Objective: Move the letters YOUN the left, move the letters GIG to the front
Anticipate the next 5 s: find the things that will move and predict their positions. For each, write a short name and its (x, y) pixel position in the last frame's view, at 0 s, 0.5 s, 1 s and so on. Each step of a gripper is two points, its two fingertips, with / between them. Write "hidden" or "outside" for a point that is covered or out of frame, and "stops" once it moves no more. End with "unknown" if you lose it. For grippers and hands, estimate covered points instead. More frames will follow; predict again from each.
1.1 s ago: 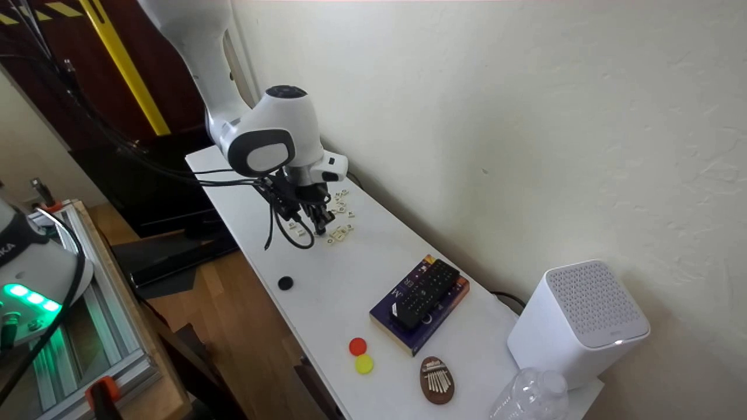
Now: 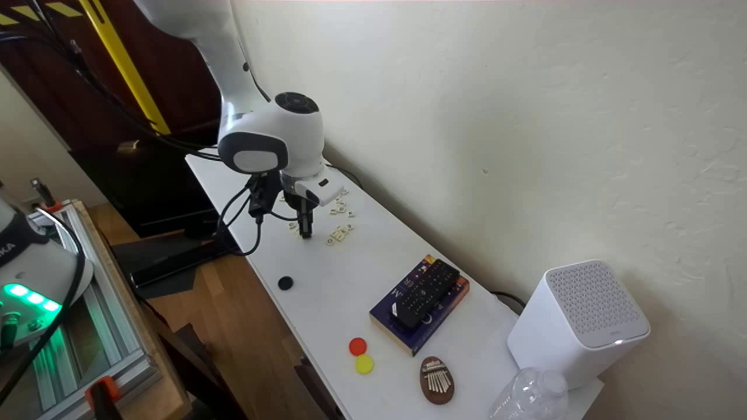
gripper: (306, 237)/(306, 236) (306, 237)/(306, 236) (303, 234)/(303, 234) (302, 232)/(302, 232) (304, 232)/(304, 232) (308, 229)/(308, 229) (306, 225)/(306, 225) (302, 221)/(301, 221) (303, 221)/(298, 215) (309, 222)/(293, 207) (308, 221)/(288, 204)

